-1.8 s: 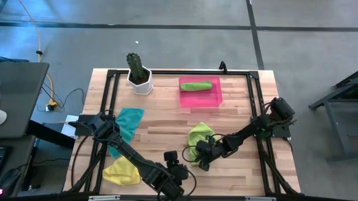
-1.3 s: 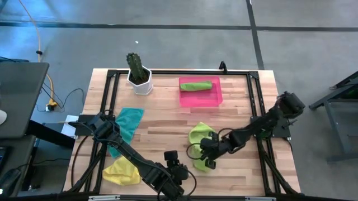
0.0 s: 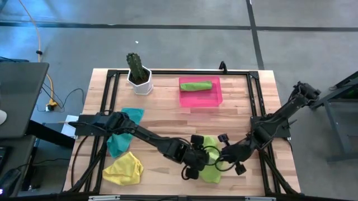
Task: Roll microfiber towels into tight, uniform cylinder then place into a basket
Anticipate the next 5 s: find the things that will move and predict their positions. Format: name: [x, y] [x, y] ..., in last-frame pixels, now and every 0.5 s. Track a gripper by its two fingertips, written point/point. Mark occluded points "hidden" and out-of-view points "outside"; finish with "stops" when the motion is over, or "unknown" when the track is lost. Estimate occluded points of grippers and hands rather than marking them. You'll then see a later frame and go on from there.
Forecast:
light green microfiber towel: [210, 159] [213, 157] [217, 154] [212, 152] [209, 150] [209, 148] [209, 147] [205, 147] [199, 147] [191, 143] [187, 144]
robot's left gripper: [206, 154]/[205, 161] [197, 161]/[196, 168] [204, 149]/[204, 156] [199, 134]/[202, 141] [196, 136]/[199, 143] [199, 139]/[202, 146] [200, 131]/[203, 137] [199, 135]/[199, 136] [180, 135]/[180, 135] [175, 129]/[175, 129] [165, 134]/[165, 134]
robot's right gripper: [218, 160]/[218, 160] [219, 148]/[219, 148] [216, 139]/[216, 139] [215, 134]/[215, 134] [216, 136]/[216, 136] [217, 133]/[217, 133] [217, 133]/[217, 133] [217, 133]/[217, 133] [217, 134]/[217, 134] [214, 138]/[214, 138] [219, 138]/[219, 138]

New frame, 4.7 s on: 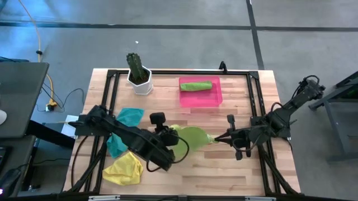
light green microfiber towel: [189, 141] [187, 143] [190, 130] [193, 116] [187, 130] [183, 143] [182, 142] [182, 140] [182, 138] [182, 136] [182, 135]
robot's left gripper: [173, 128]/[173, 128] [165, 126]/[165, 126] [170, 105]/[170, 105] [165, 112]/[165, 112] [170, 144]/[170, 144] [168, 166]/[168, 166] [164, 154]/[164, 154] [158, 143]/[158, 143] [162, 134]/[162, 134] [161, 129]/[161, 129] [162, 126]/[162, 126]
robot's right gripper: [215, 140]/[215, 140] [216, 130]/[216, 130] [220, 106]/[220, 106] [219, 106]/[219, 106] [217, 137]/[217, 137] [214, 155]/[214, 155] [208, 145]/[208, 145] [201, 133]/[201, 133] [200, 128]/[200, 128] [202, 125]/[202, 125] [201, 122]/[201, 122]

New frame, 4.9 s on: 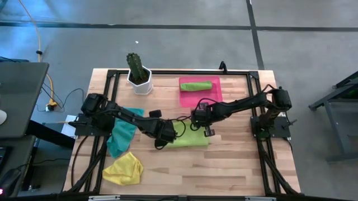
robot's left gripper: [162, 126]/[162, 126] [163, 125]/[163, 125] [163, 125]/[163, 125] [163, 125]/[163, 125] [159, 123]/[159, 123] [160, 122]/[161, 126] [168, 133]/[169, 138] [161, 138]/[163, 143] [163, 138]/[164, 143] [162, 122]/[163, 127] [178, 138]/[179, 143]
robot's right gripper: [202, 122]/[202, 122] [202, 121]/[202, 117] [200, 129]/[200, 124] [202, 131]/[202, 126] [202, 130]/[202, 125] [202, 130]/[202, 125] [203, 130]/[202, 125] [203, 130]/[202, 125] [203, 132]/[203, 127] [203, 141]/[203, 136] [204, 137]/[202, 132]

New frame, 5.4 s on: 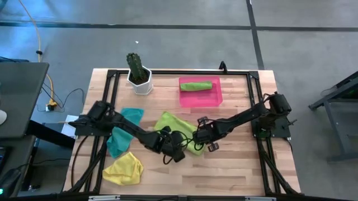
light green microfiber towel: [181, 133] [176, 134] [170, 139] [167, 145] [168, 145] [168, 145] [172, 141] [184, 137] stops
robot's left gripper: [180, 139]/[183, 144] [173, 140]/[176, 145] [161, 150]/[162, 156] [157, 159]/[158, 164] [152, 169]/[153, 175] [153, 168]/[155, 174] [154, 168]/[155, 173] [157, 164]/[158, 170] [166, 154]/[167, 160] [168, 157]/[167, 163] [171, 157]/[169, 161]
robot's right gripper: [204, 137]/[202, 133] [202, 142]/[201, 137] [195, 149]/[194, 144] [176, 138]/[175, 133] [170, 133]/[169, 128] [170, 135]/[169, 130] [177, 132]/[177, 127] [192, 134]/[192, 129] [197, 156]/[195, 151] [195, 159]/[193, 154] [200, 161]/[199, 156]

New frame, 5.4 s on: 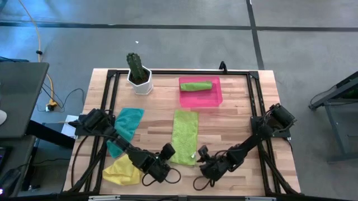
robot's left gripper: [171, 154]/[168, 157] [173, 156]/[170, 160] [170, 160]/[170, 161] [170, 163]/[170, 163] [171, 165]/[171, 165] [171, 163]/[171, 163] [169, 153]/[170, 154] [170, 164]/[171, 165] [178, 157]/[178, 158] [179, 158]/[179, 159] [179, 154]/[180, 155]
robot's right gripper: [199, 166]/[197, 162] [195, 163]/[193, 158] [194, 162]/[194, 162] [196, 163]/[196, 163] [195, 165]/[195, 165] [193, 161]/[193, 161] [196, 153]/[196, 153] [196, 151]/[196, 151] stops

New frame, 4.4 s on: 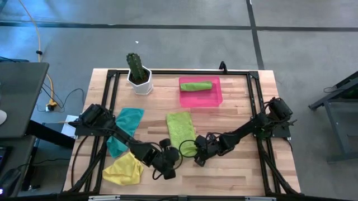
light green microfiber towel: [182, 135] [182, 135] [182, 135] [182, 134] [183, 134] [183, 134] [183, 134] [184, 135] [184, 138] [184, 142] [184, 143]
robot's left gripper: [179, 158]/[179, 159] [180, 154]/[180, 155] [176, 154]/[176, 155] [177, 154]/[178, 155] [178, 155]/[178, 155] [178, 155]/[178, 156] [178, 156]/[178, 157] [178, 157]/[178, 157] [181, 160]/[181, 161] [184, 170]/[184, 171] [184, 170]/[184, 171]
robot's right gripper: [196, 150]/[196, 150] [197, 150]/[197, 149] [197, 150]/[197, 149] [196, 155]/[196, 152] [195, 161]/[194, 155] [196, 159]/[194, 151] [196, 156]/[195, 149] [197, 154]/[197, 149] [199, 154]/[199, 154] [199, 163]/[199, 163] [196, 160]/[196, 160]

